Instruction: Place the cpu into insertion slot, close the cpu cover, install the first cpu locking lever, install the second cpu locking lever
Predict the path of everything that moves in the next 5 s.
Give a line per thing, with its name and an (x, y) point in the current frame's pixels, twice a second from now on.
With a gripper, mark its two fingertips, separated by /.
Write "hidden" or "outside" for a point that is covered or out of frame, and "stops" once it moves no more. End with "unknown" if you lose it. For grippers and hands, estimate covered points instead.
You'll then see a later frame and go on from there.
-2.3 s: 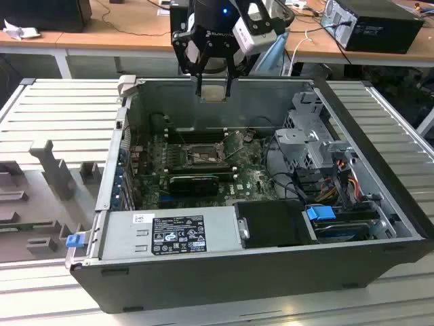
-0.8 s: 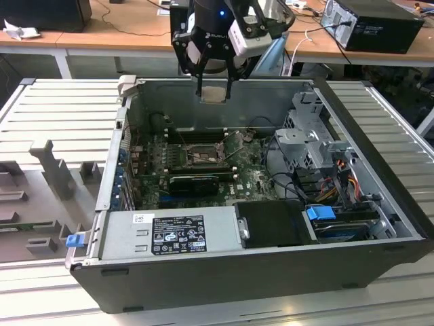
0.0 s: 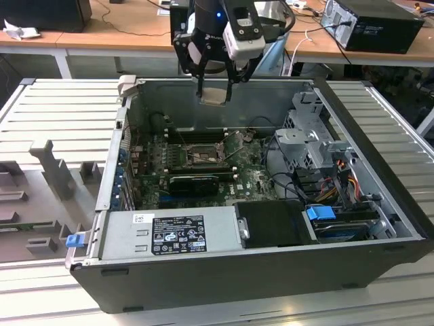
gripper: (226, 100)/(203, 96) (227, 101)/(204, 96) (227, 102)/(205, 95) (228, 102)/(206, 95) (228, 103)/(207, 95) (228, 104)/(208, 95) (228, 104)/(209, 95) (228, 104)/(209, 95) stops

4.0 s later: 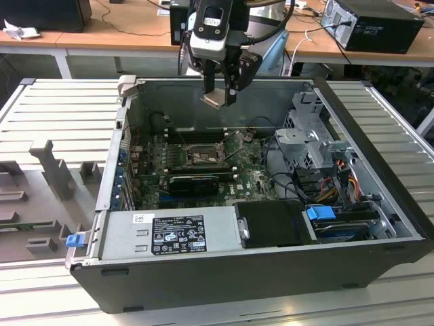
gripper: (228, 105)/(210, 94) (228, 106)/(211, 94) (228, 106)/(212, 94) (228, 107)/(213, 95) (227, 107)/(214, 95) (226, 108)/(214, 95) (225, 109)/(215, 95) (224, 110)/(216, 96) (223, 110)/(217, 96) (223, 112)/(217, 98) (221, 115)/(216, 101)

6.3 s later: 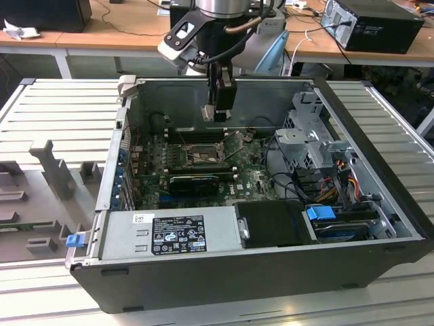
silver square CPU chip: (216, 113) (215, 116) (215, 120) (214, 124) (214, 127) (213, 131) (211, 136) (210, 140) (209, 144) (208, 146) (208, 148)
gripper: (219, 122)/(215, 108) (218, 125)/(215, 110) (218, 129)/(215, 114) (217, 134)/(214, 119) (217, 138)/(214, 123) (217, 141)/(213, 126) (214, 146)/(211, 131) (213, 151)/(210, 137) (211, 155)/(208, 140) stops

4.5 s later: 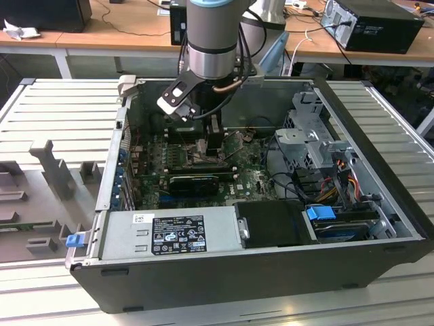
silver square CPU chip: (208, 146) (208, 148) (207, 150) (206, 151) stops
gripper: (211, 156)/(208, 142) (209, 158)/(207, 143) (208, 159)/(206, 145) (207, 161)/(205, 147) (206, 161)/(205, 147) stops

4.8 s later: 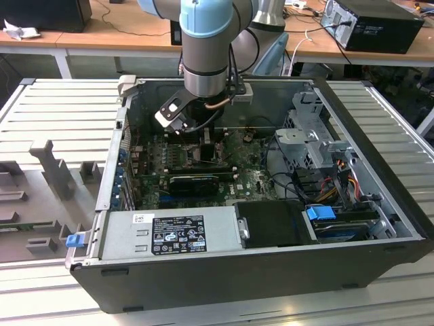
gripper: (205, 165)/(204, 149) (205, 164)/(204, 148) (205, 164)/(203, 148) (205, 163)/(203, 147) (205, 163)/(203, 147) (205, 160)/(204, 144) (205, 157)/(204, 148) (205, 151)/(205, 151) stops

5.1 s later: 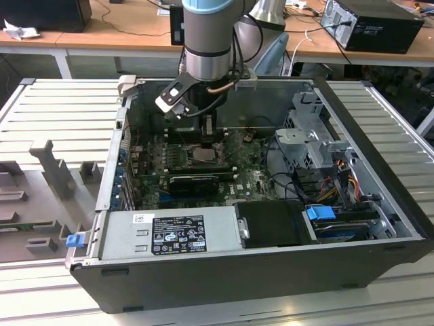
gripper: (206, 149)/(206, 149) (208, 149)/(208, 149) (208, 147)/(208, 147) (208, 144)/(208, 144) (208, 141)/(208, 141) (209, 141)/(209, 140) (209, 140)/(209, 140) (209, 139)/(209, 138) (210, 137)/(210, 136) stops

